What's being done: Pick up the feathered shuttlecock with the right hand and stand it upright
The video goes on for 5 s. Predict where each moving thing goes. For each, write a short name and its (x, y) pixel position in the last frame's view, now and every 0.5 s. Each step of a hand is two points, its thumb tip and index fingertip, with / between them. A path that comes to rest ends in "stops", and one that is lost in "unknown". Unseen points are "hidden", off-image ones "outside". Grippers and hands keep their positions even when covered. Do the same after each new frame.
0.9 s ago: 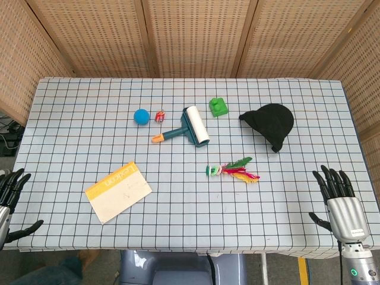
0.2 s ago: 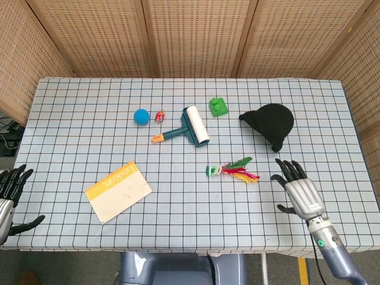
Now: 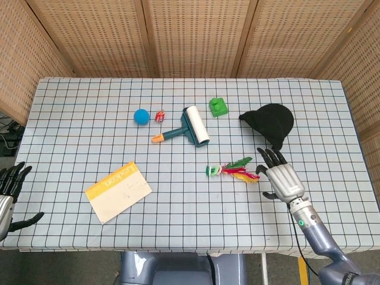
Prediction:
feathered shuttlecock: (233, 170) (233, 170) (233, 170) (233, 170) (231, 171) (233, 168) (242, 167) (229, 169) (235, 176) (245, 184) (250, 187)
right robot hand: (264, 194)/(257, 173) (255, 183)/(252, 171) (253, 180)/(252, 172) (252, 179)/(251, 174) (247, 176)/(246, 171) (244, 168)/(244, 163) (242, 161)/(240, 156) (236, 165)/(235, 160) (237, 170)/(236, 164) (246, 182)/(237, 156) (273, 192)/(265, 152)

